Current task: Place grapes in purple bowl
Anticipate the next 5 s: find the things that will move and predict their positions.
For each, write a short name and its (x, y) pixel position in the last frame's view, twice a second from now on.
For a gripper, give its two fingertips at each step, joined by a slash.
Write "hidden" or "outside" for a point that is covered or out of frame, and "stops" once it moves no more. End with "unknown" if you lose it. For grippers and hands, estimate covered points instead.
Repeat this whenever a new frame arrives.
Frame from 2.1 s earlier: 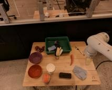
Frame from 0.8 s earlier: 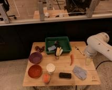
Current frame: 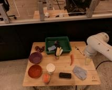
robot's right gripper: (86, 65)/(83, 52) (75, 62)/(70, 50) (64, 58)/(59, 48) (64, 58)/(59, 48) (61, 57)/(56, 47) (54, 52)/(51, 42) (52, 51)/(50, 41) (52, 51)/(50, 41) (46, 51)/(44, 41) (44, 50)/(42, 41) (43, 50)/(41, 41)

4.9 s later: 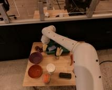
robot's right gripper: (43, 50)/(41, 41) (43, 50)/(39, 41) (42, 51)/(37, 42) (42, 51)/(37, 43) (43, 52)/(37, 45) (44, 52)/(38, 45) (44, 53)/(38, 45) (42, 52)/(38, 45) (41, 51)/(39, 49) (40, 50)/(40, 49) (40, 47)/(40, 46)

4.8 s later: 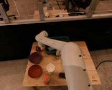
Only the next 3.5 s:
bunch of dark red grapes: (40, 49) (38, 46) (37, 44) (38, 45) (37, 46) (34, 49) (34, 53) (34, 55)
robot's right gripper: (41, 49)/(40, 48) (39, 44)/(39, 43) (38, 44)/(38, 43) (39, 44)/(38, 43) (38, 44)/(37, 44) (35, 47)/(34, 46) (36, 52)/(32, 49) (38, 56)/(29, 50)

